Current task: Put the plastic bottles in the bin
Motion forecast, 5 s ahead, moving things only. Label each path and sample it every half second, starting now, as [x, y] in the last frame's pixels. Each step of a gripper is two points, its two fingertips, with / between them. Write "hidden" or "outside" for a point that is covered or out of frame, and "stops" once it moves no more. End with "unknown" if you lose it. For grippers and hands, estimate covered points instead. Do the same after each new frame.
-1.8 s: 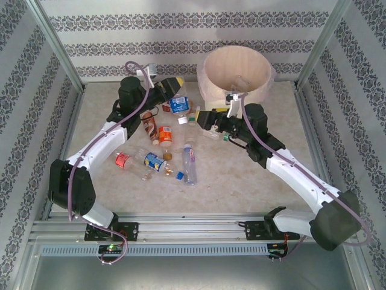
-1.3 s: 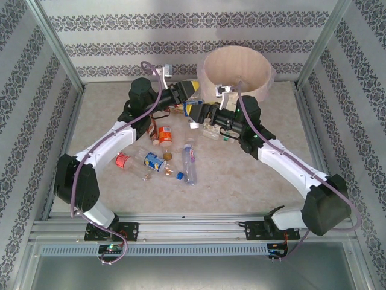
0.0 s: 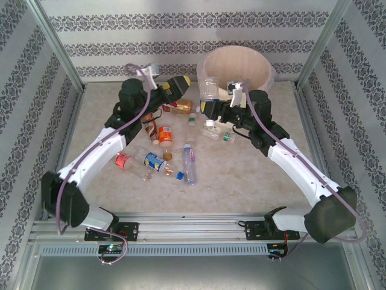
blue-label water bottle with white cap: [209, 100] [239, 78] [245, 64] [241, 62] [245, 80] [245, 87] hidden hidden hidden hidden hidden
robot's left gripper: [176, 85]/[189, 80] [136, 104]/[155, 93] [129, 113]/[149, 100] [125, 116]/[145, 103] [125, 116]/[145, 103] [126, 117]/[145, 104] [132, 120]/[151, 108] [137, 120]/[156, 109] stops
robot's right gripper: [203, 104]/[212, 103] [230, 84]/[242, 83] [238, 71]/[251, 67] [237, 68]/[248, 56] [238, 66]/[252, 46] [232, 61]/[252, 44] [231, 72]/[255, 66] [223, 110]/[244, 103] [218, 131]/[236, 129] [217, 137]/[235, 134] [214, 140]/[231, 137]

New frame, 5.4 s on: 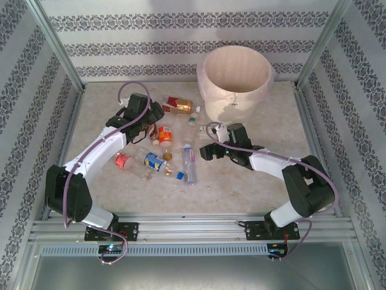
clear bottle with white label and green neck band: [213, 134] hidden hidden hidden [221, 152] [223, 153] [226, 155] [235, 155] [255, 129] [265, 80] [251, 57]
robot's right gripper: [201, 149]/[217, 142] [191, 136]/[205, 123] [189, 144]/[203, 131] [193, 157]/[209, 148] [212, 142]/[232, 149] [213, 144]/[228, 159] [214, 151]/[224, 163] [227, 154]/[234, 163] [243, 134]/[251, 142] [261, 86]/[272, 91] [238, 63]/[249, 59]

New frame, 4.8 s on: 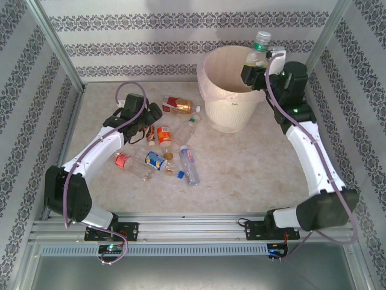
clear bottle with white label and green neck band: [257, 56] [241, 58] hidden hidden hidden hidden hidden hidden hidden hidden hidden
brown coffee bottle: [148, 129] [148, 129] [148, 129] [148, 129] [148, 129] [148, 129] [148, 129] [146, 123] [147, 113] [166, 104] [182, 101]
robot's left gripper: [138, 124]/[156, 112] [132, 123]/[150, 110] [132, 123]/[150, 110] [133, 124]/[151, 112] [130, 127]/[149, 117] [130, 124]/[148, 116] [139, 123]/[153, 117] [138, 120]/[148, 116] [136, 101]/[146, 96] [164, 84]/[173, 80] [182, 82]/[189, 78]
robot's right gripper: [246, 65]/[258, 64] [236, 69]/[246, 62] [231, 82]/[245, 68] [235, 72]/[255, 64] [238, 77]/[260, 75] [243, 91]/[265, 92] [244, 93]/[267, 95] [239, 95]/[261, 96] [220, 97]/[240, 96] [196, 100]/[212, 97] [178, 105]/[192, 104]

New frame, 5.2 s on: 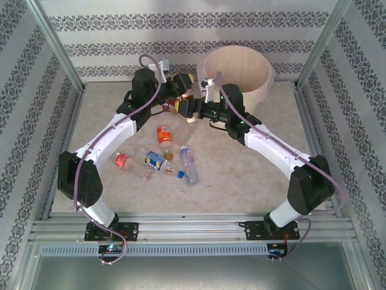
brown coffee bottle: [188, 100] [188, 99] [191, 98] [223, 70] [239, 61] [236, 77] [234, 86] stops
robot's left gripper: [185, 82]/[192, 79] [185, 81]/[193, 77] [179, 78]/[191, 74] [152, 87]/[170, 82] [135, 107]/[155, 98] [126, 115]/[145, 103] [128, 119]/[146, 107] [132, 122]/[150, 109] stops
robot's right gripper: [177, 104]/[188, 102] [180, 102]/[186, 101] [184, 100]/[190, 98] [216, 78]/[224, 77] [235, 63]/[245, 63] [231, 70]/[252, 70] [233, 66]/[257, 66] [220, 88]/[244, 86] [189, 133]/[208, 122] [180, 155]/[194, 148] [185, 164]/[198, 159]

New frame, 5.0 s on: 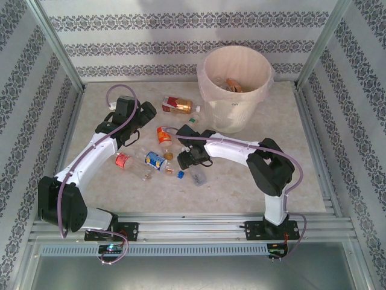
slim bluish clear bottle: [194, 167] [195, 162] [197, 157] [201, 129] [208, 92] [236, 63] [253, 61] [248, 81] [244, 79] stops
robot's left gripper: [133, 124]/[150, 110] [133, 124]/[150, 110] [135, 125]/[152, 111] [136, 125]/[152, 112] [136, 125]/[153, 112] [136, 125]/[153, 111] [136, 126]/[153, 112] [136, 127]/[153, 113] [140, 128]/[156, 115] [146, 129]/[164, 119] [154, 134]/[172, 128]
robot's right gripper: [185, 164]/[199, 159] [188, 166]/[200, 162] [189, 156]/[198, 152] [193, 128]/[202, 125] [198, 88]/[206, 85] [230, 54]/[239, 54] [249, 54]/[264, 55] [254, 61]/[277, 63] [255, 60]/[281, 63] [241, 77]/[266, 77] [241, 87]/[267, 88]

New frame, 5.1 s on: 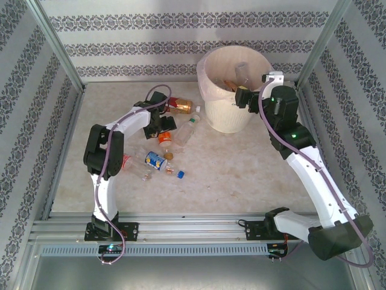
orange-label bottle with gold cap: [165, 141] [165, 139] [163, 132] [169, 118] [181, 108] [186, 105] [189, 102] [203, 88] [225, 67] [233, 63] [224, 84]
robot's left gripper: [155, 135]/[171, 129] [158, 135]/[168, 131] [156, 125]/[167, 122] [165, 105]/[175, 101] [181, 92]/[188, 90] [184, 89]/[191, 86] [184, 90]/[194, 86] [165, 81]/[180, 81] [144, 93]/[164, 87] [138, 100]/[158, 92] [136, 103]/[156, 94]
robot's right gripper: [242, 88]/[267, 88] [243, 90]/[269, 91] [232, 95]/[256, 92] [209, 103]/[229, 97] [184, 109]/[200, 102] [175, 107]/[186, 104] [177, 107]/[186, 104] [193, 99]/[204, 95] [220, 77]/[232, 70] [231, 64]/[241, 53] [231, 62]/[245, 44]

